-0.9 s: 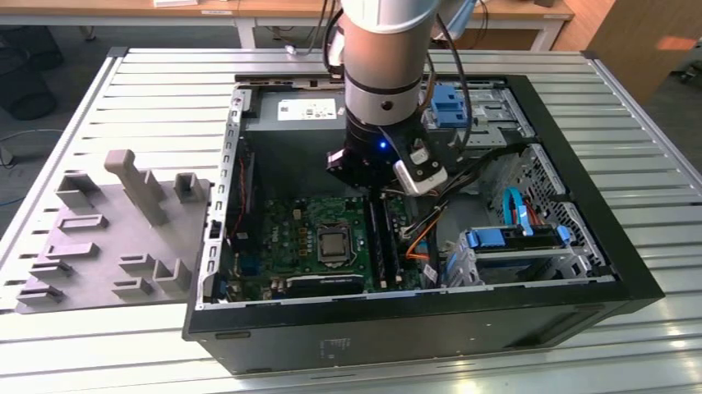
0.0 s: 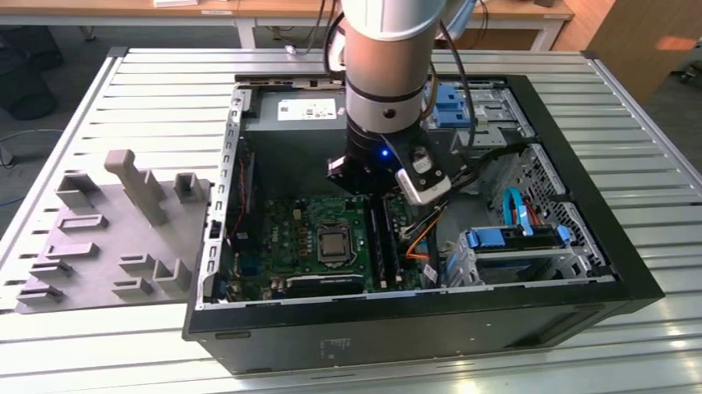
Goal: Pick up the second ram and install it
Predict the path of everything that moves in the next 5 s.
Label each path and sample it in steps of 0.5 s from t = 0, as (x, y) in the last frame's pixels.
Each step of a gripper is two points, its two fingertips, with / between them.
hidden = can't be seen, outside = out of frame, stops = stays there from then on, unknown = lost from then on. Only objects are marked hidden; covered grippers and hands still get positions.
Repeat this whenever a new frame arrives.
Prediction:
robot gripper: (372, 205)/(378, 205) (373, 213)/(380, 213) (374, 221)/(381, 221) (376, 230)/(382, 230) (377, 238)/(383, 238) (378, 246)/(385, 246) (378, 249)/(385, 249) (378, 251)/(385, 251) stops

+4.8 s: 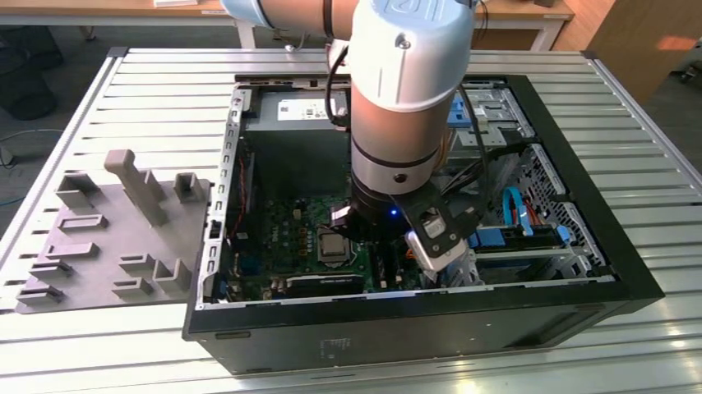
robot gripper: (377, 256)/(384, 256) (377, 256)/(384, 256) (377, 257)/(384, 257) (377, 257)/(384, 257) (377, 257)/(384, 257) (378, 254)/(385, 254) (379, 251)/(385, 251) (379, 248)/(386, 248) (378, 243)/(385, 243) (378, 234)/(384, 234) (377, 228)/(384, 228)

